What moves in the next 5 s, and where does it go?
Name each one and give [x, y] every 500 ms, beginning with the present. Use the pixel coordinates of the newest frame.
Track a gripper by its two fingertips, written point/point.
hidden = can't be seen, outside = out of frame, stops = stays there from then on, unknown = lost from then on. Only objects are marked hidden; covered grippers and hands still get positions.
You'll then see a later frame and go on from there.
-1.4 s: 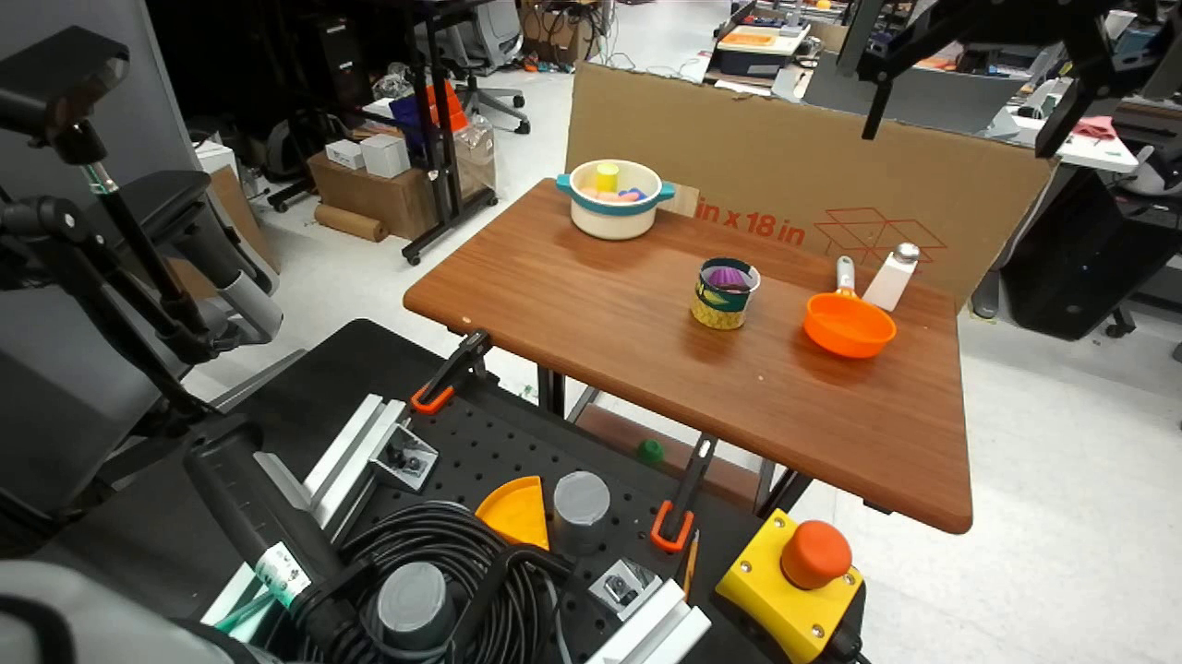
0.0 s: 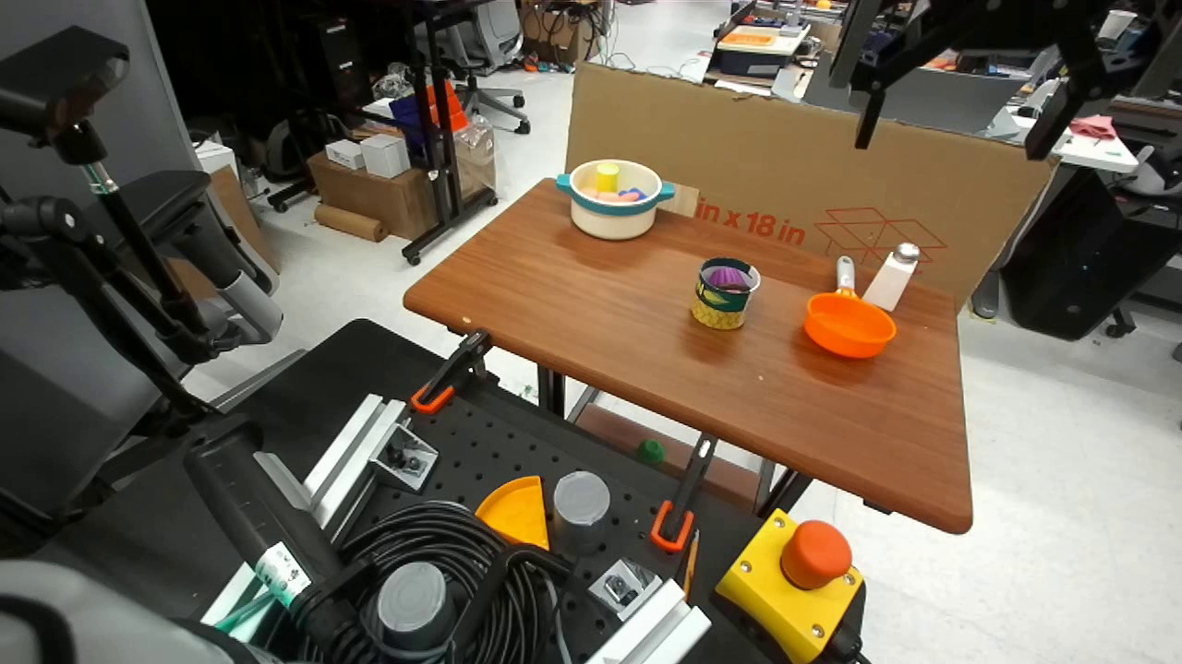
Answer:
gripper: [1030, 153]/[871, 144] [1003, 123]/[855, 128] [985, 99]/[850, 111] [915, 102]/[795, 95] [922, 146]/[803, 141] [955, 168]/[827, 163] [966, 144]/[845, 132] [954, 171]/[833, 161] [895, 169]/[780, 167] [817, 167]/[713, 168] [759, 184]/[666, 185]

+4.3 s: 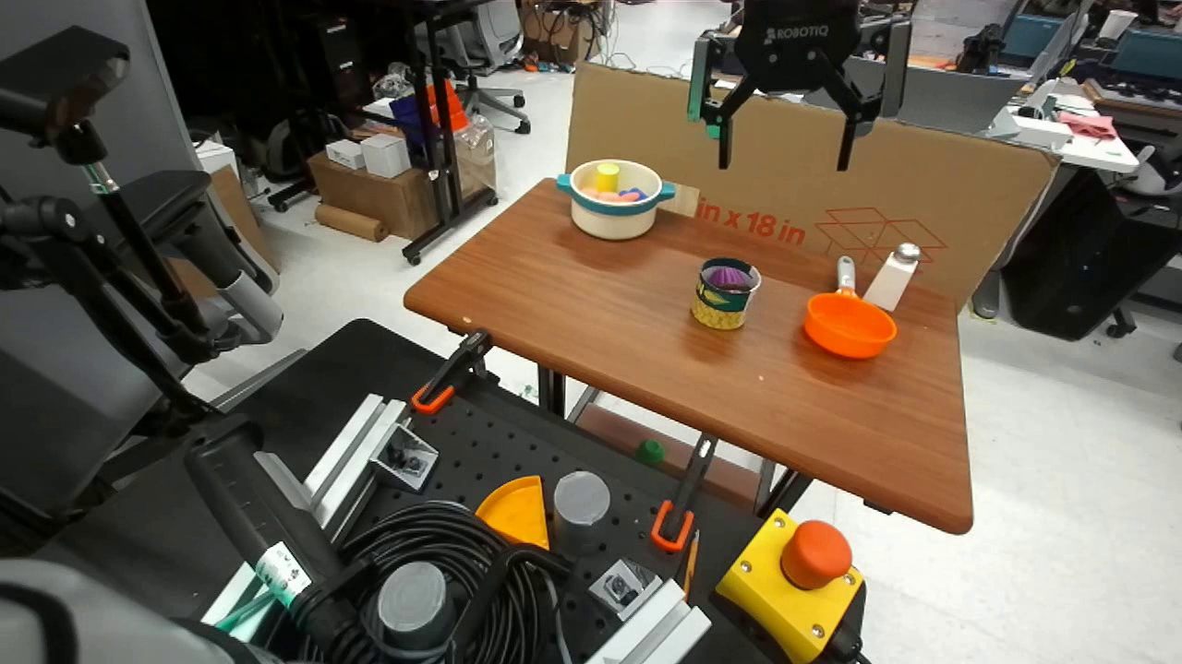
gripper: [841, 166]/[734, 165] [793, 174]/[695, 174] [739, 189]/[648, 194] [799, 177]/[700, 182] [861, 167]/[752, 164] [883, 194]/[777, 188] [860, 219]/[760, 214] [803, 219]/[714, 214] [778, 239]/[694, 234] [780, 249]/[696, 244] [785, 255]/[701, 251]

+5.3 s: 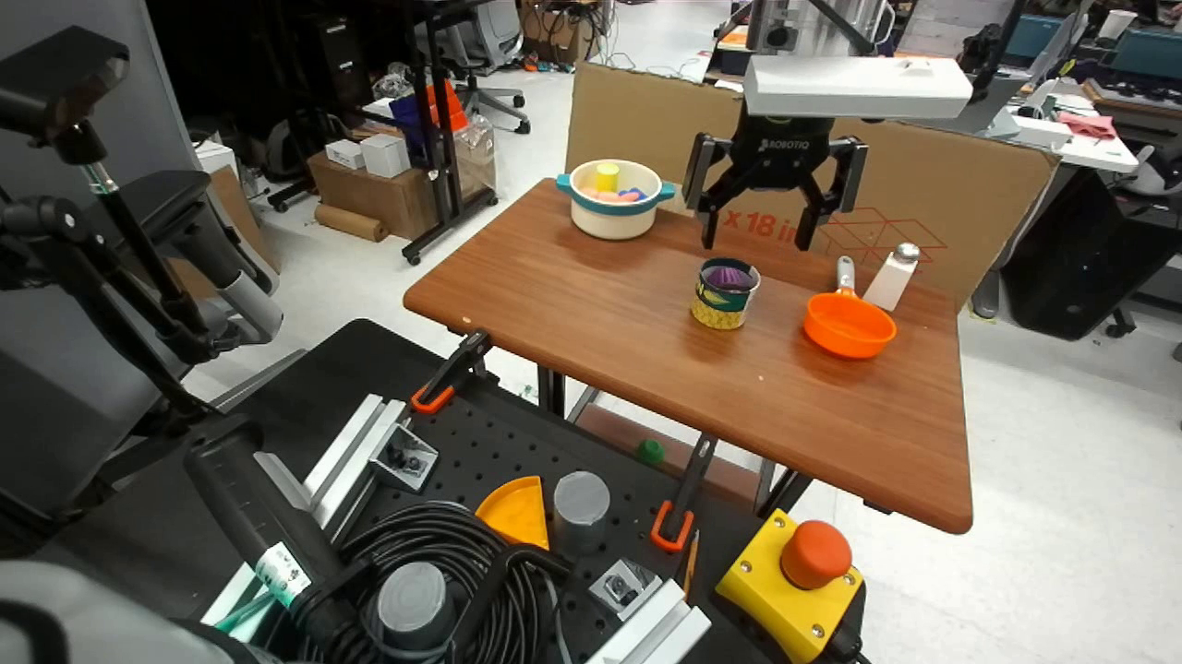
gripper: [798, 247]/[712, 246] [799, 238]/[713, 235] [787, 246]/[703, 239] [765, 265]/[683, 256] [768, 264]/[687, 255] [763, 268]/[691, 260] [739, 273]/[712, 270] [727, 271]/[726, 271] [728, 271]/[727, 271] [739, 243]/[735, 243] [771, 223]/[717, 227]

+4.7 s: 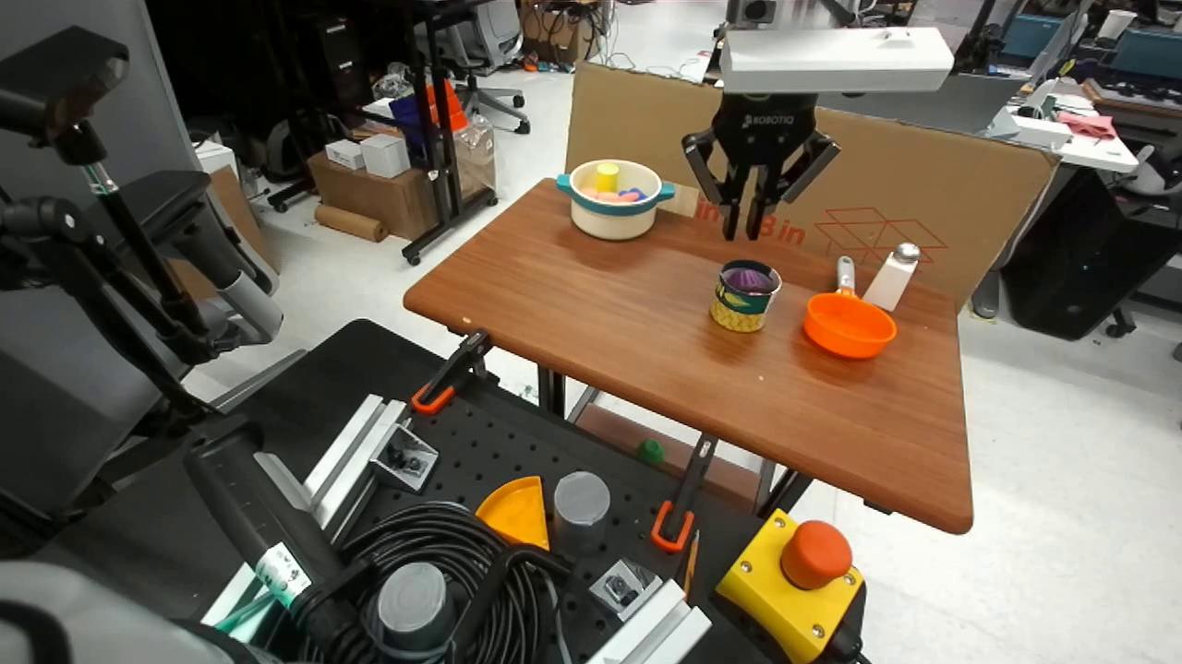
gripper: [751, 236]/[731, 236] [778, 208]/[709, 214] [746, 172]/[663, 181] [737, 120]/[650, 139] [746, 53]/[653, 74] outside outside [825, 26]/[719, 50] [822, 103]/[724, 107] [831, 118]/[732, 120] [827, 120]/[729, 121]

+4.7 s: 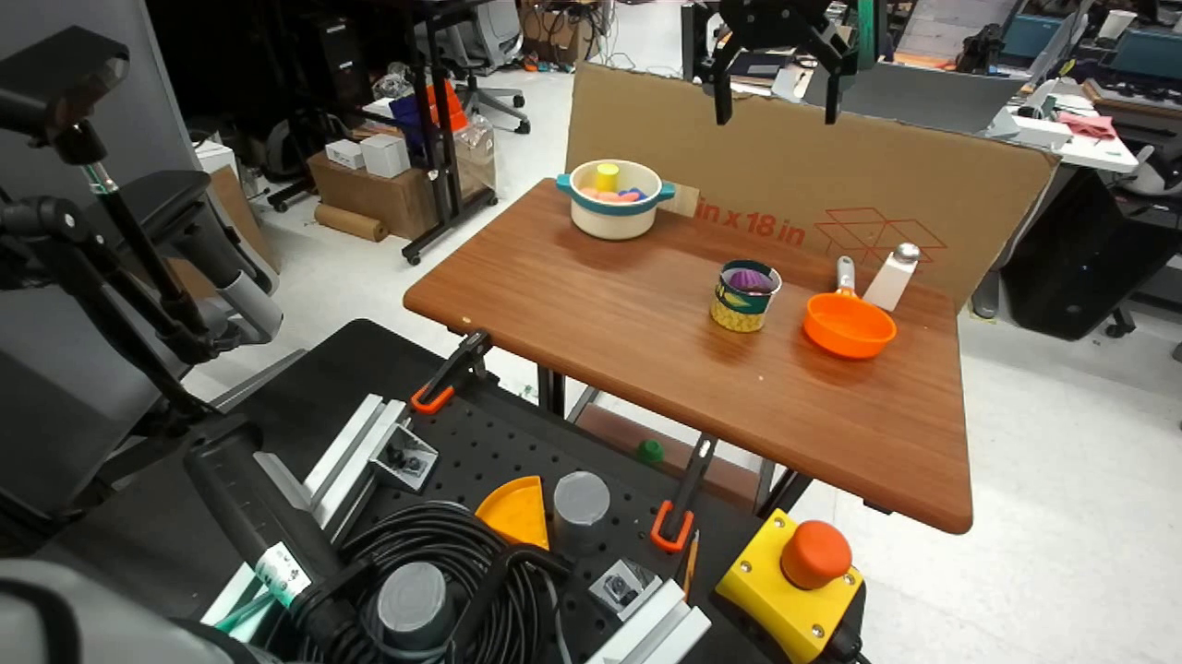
white and teal pot with toys: [615, 199] [615, 199] [615, 199] [615, 199] [615, 199] [615, 199] [615, 199] [615, 199] [615, 199] [633, 195] [656, 190]
gripper: [831, 118]/[732, 120] [825, 111]/[729, 109] [814, 73]/[726, 70] [764, 92]/[685, 90] [703, 102]/[628, 100] [694, 111]/[622, 112] [673, 146]/[606, 150] [653, 167]/[589, 172] [648, 183]/[585, 188] [643, 207]/[580, 210] [641, 214]/[578, 217]

